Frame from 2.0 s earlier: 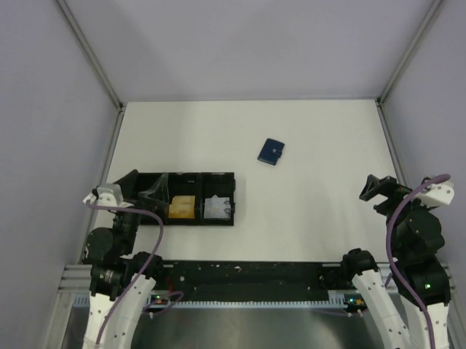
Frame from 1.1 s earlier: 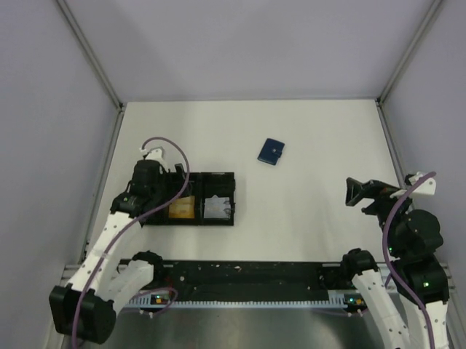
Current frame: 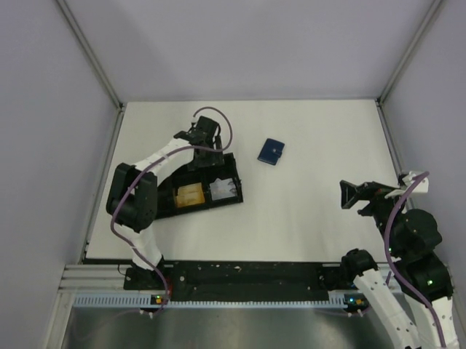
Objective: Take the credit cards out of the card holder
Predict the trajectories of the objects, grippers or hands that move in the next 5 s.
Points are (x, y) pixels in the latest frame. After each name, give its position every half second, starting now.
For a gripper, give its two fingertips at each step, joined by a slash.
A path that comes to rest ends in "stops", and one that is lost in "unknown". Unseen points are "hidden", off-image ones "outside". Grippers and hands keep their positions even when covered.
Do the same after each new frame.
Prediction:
black three-compartment tray: (190, 188) (195, 176) stops
blue card holder: (271, 151) (271, 151) (271, 151) (271, 151) (271, 151) (270, 151) (268, 149) (275, 164) (287, 188) (287, 190) (281, 190)
robot's left gripper: (198, 167)/(217, 164) (202, 152)/(222, 149) (244, 134)/(263, 134) (241, 144)/(260, 145) (175, 137)/(200, 137) (148, 164)/(176, 163) (147, 161)/(175, 160) (149, 161)/(176, 161) (153, 161)/(180, 162) (154, 161)/(181, 162) (163, 162)/(189, 165)
robot's right gripper: (343, 179)/(372, 181) (343, 180)/(371, 181) (342, 180)/(371, 181) (311, 174)/(336, 174) (278, 166)/(294, 174) (271, 156)/(279, 163) (271, 157)/(272, 157) (280, 168)/(280, 168) (293, 193)/(301, 198) (293, 190)/(302, 195) (292, 188)/(294, 189)

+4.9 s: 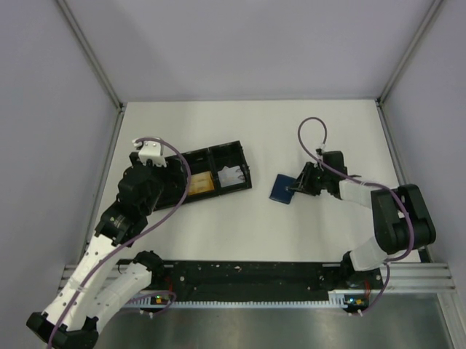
blue card holder: (282, 189) (277, 195) (266, 216) (261, 226) (261, 226) (265, 225) (265, 225) (264, 225) (260, 224) (256, 222) (255, 220)
robot's left gripper: (158, 161)/(185, 163) (195, 169)/(215, 175) (227, 212)/(243, 214) (220, 211)/(237, 208) (219, 215)/(235, 211) (225, 224)/(243, 221) (236, 226)/(253, 223) (231, 220)/(248, 216) (228, 220)/(245, 216) (231, 225)/(248, 222) (236, 226)/(245, 224)
robot's right gripper: (291, 187)/(295, 189) (289, 194)/(289, 194) (271, 218)/(271, 218) (263, 212)/(274, 208) (261, 223)/(270, 219) (266, 220)/(266, 220) (263, 216)/(269, 214) (266, 225)/(279, 221) (267, 218)/(269, 217) (265, 217)/(265, 217) (262, 216)/(262, 216)

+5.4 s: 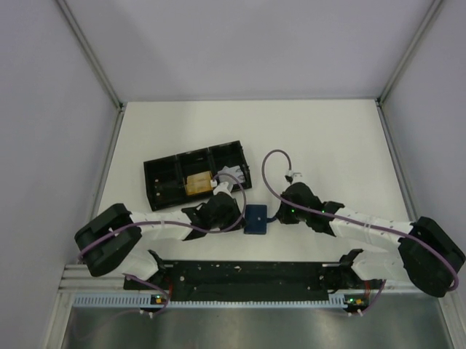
black three-compartment tray: (197, 176) (197, 176) (197, 176) (197, 176) (205, 176) (219, 172) (225, 166) (226, 161) stops
robot's left gripper: (244, 224)/(246, 223) (237, 223)/(247, 221) (188, 195)/(209, 187) (168, 170)/(191, 162) (182, 166)/(203, 160) (203, 163)/(221, 155) (206, 152)/(223, 141) (203, 147)/(221, 134) (194, 161)/(216, 154) (219, 200)/(241, 201) (240, 212)/(258, 214)
robot's right gripper: (278, 215)/(278, 215) (281, 214)/(290, 214) (269, 208)/(288, 205) (269, 205)/(289, 200) (271, 205)/(290, 199) (272, 206)/(291, 199) (270, 204)/(290, 198) (268, 208)/(285, 202) (255, 210)/(275, 203) (261, 212)/(282, 205) (275, 216)/(292, 212)

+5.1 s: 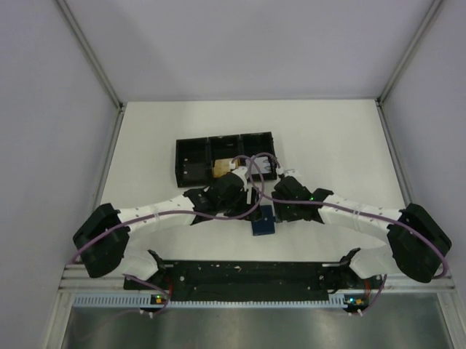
blue card holder: (263, 220) (265, 220) (267, 220) (267, 220) (267, 220) (266, 220) (265, 219) (265, 219) (261, 220) (254, 221) (250, 219)
robot's left gripper: (244, 213)/(262, 215) (254, 220)/(261, 221) (255, 221)/(258, 221) (255, 220)/(257, 220) (255, 220)/(257, 220) (253, 220)/(257, 220) (242, 215)/(255, 215) (238, 214)/(256, 214) (237, 213)/(252, 213) (239, 223)/(242, 223) (236, 225)/(236, 225)
robot's right gripper: (278, 216)/(293, 214) (286, 217)/(293, 216) (282, 215)/(289, 215) (272, 204)/(274, 204) (280, 217)/(281, 217) (276, 217)/(277, 217) (271, 217)/(272, 217) (261, 214)/(263, 214) (247, 216)/(249, 216) (244, 220)/(246, 220) (252, 209)/(254, 209)

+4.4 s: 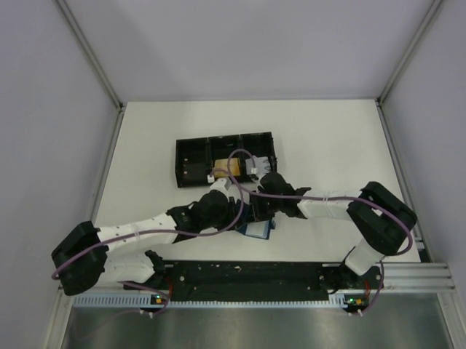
blue card holder: (255, 221) (250, 219) (250, 218) (251, 217) (252, 217) (250, 219) (247, 223) (246, 226) (248, 226) stops
robot's left gripper: (239, 222)/(243, 222) (235, 225)/(236, 225) (234, 224)/(239, 223) (230, 206)/(248, 207) (236, 207)/(254, 216) (240, 198)/(250, 204) (237, 206)/(237, 206) (227, 223)/(227, 223) (229, 223)/(229, 223) stops
robot's right gripper: (245, 221)/(247, 221) (250, 208)/(252, 208) (264, 221)/(266, 220) (266, 219)/(268, 219) (264, 215)/(266, 215) (258, 209)/(259, 209) (256, 206)/(258, 206) (260, 216)/(263, 215) (265, 217)/(266, 216) (267, 219)/(268, 219) (255, 223)/(255, 223)

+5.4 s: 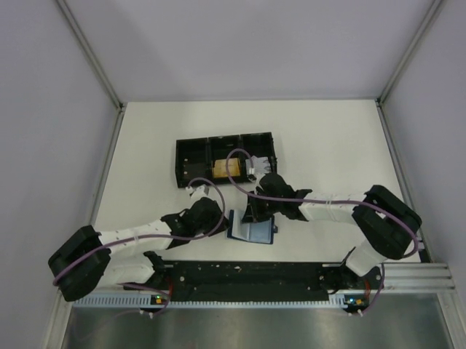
robot's left gripper: (225, 226)/(230, 223) (228, 217)/(233, 215) (234, 225)/(234, 225) (236, 224)/(236, 224) (235, 225)/(235, 225) (235, 225)/(235, 225) (235, 226)/(235, 226) (232, 224)/(234, 224) (233, 220)/(235, 219) (238, 221)/(239, 221) (233, 226)/(233, 226)
robot's right gripper: (242, 221)/(243, 221) (241, 224)/(242, 224) (248, 217)/(250, 216) (266, 226)/(271, 226) (265, 226)/(269, 226) (263, 226)/(267, 227) (251, 222)/(255, 222) (242, 217)/(246, 217) (231, 217)/(236, 216) (224, 211)/(231, 210) (235, 205)/(243, 204)

